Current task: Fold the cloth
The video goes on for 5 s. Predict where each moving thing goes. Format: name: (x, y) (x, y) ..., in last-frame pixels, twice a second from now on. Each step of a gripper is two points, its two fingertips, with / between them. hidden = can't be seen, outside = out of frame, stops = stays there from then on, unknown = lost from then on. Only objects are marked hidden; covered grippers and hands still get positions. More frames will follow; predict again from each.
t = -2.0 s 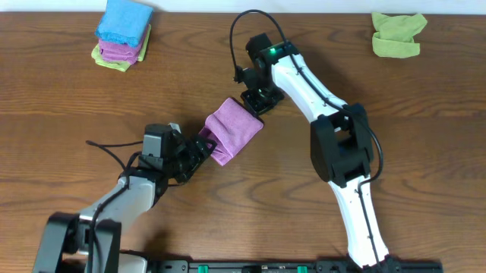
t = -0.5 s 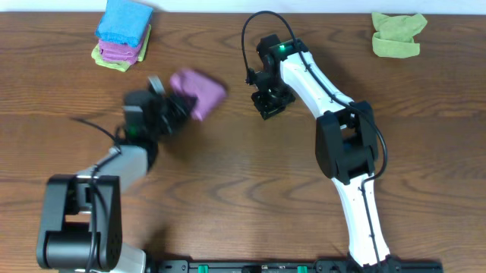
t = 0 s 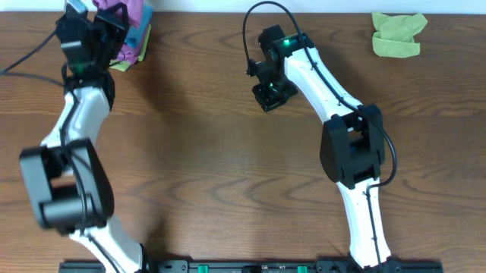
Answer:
left gripper: (125, 8)/(118, 5) (125, 5)/(118, 2) (131, 14)/(124, 4) (120, 32)/(118, 3) (110, 32)/(104, 10) (99, 6)/(84, 0) (116, 19)/(113, 3) (119, 25)/(110, 4) (126, 52)/(88, 43) (144, 144)/(89, 143) (153, 174)/(103, 174)
right gripper: (258, 101)/(266, 111) (257, 99)/(265, 109) (257, 98)/(264, 108) (257, 97)/(264, 108) (256, 97)/(264, 107) (256, 96)/(264, 107) (257, 94)/(264, 105) (273, 86)/(282, 99) (311, 98)/(329, 105) (344, 156)/(377, 149) (342, 194)/(382, 185)

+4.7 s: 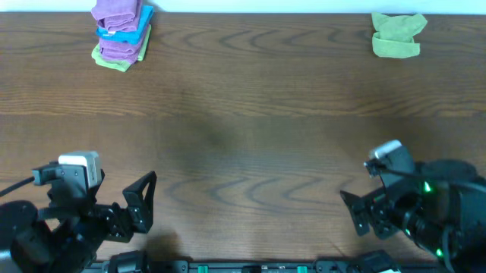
left gripper: (153, 172)/(102, 171) (153, 175)/(103, 177) (158, 176)/(108, 174) (169, 179)/(126, 169) (173, 177)/(132, 166) (175, 174)/(135, 163) stops
right gripper: (341, 192)/(381, 182) (342, 196)/(383, 186) (342, 196)/(384, 187) (342, 196)/(384, 187) (342, 196)/(384, 187) (342, 196)/(384, 187) (342, 196)/(384, 187) (355, 182)/(414, 174) (347, 181)/(407, 177) (335, 186)/(392, 185) (329, 189)/(384, 188)

